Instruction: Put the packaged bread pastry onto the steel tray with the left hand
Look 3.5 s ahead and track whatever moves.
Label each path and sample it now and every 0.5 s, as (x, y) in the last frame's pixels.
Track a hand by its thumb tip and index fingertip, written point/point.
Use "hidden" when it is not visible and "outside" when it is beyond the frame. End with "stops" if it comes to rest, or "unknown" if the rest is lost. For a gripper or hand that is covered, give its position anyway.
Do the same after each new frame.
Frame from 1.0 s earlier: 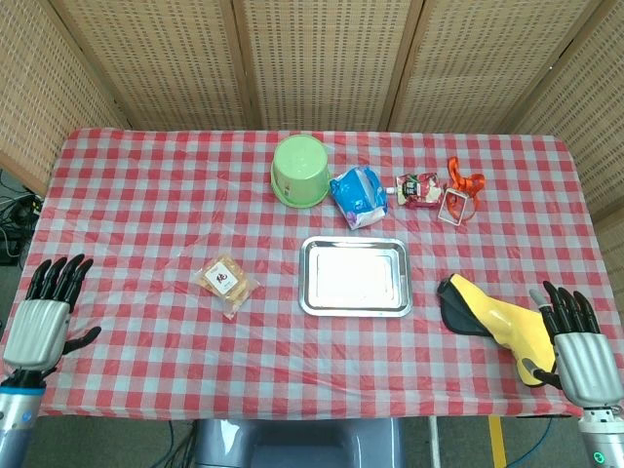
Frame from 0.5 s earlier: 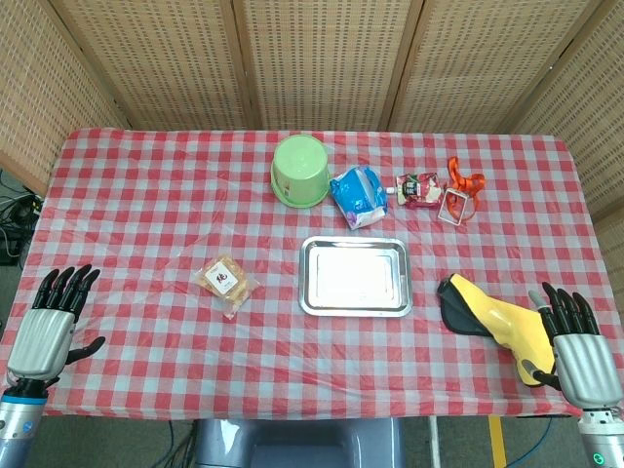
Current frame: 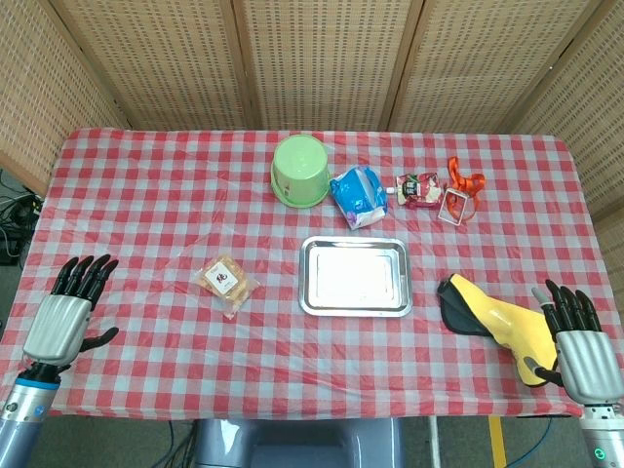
packaged bread pastry: (226, 284) (226, 284) (226, 284) (228, 287) (247, 283) (294, 271) (346, 280) (358, 284)
left robot hand: (117, 331)/(117, 261) (172, 307)/(192, 244) (210, 301)/(246, 248) (215, 298)/(242, 261) (235, 292)/(260, 259) (282, 280)/(305, 243) (337, 288)/(359, 251) (355, 291)/(377, 244)
right robot hand: (526, 359)/(534, 289) (528, 357)/(538, 287) (533, 353)/(545, 284) (536, 352)/(549, 283) (539, 351)/(555, 282) (545, 350)/(564, 281) (562, 349)/(587, 281) (566, 349)/(596, 279)

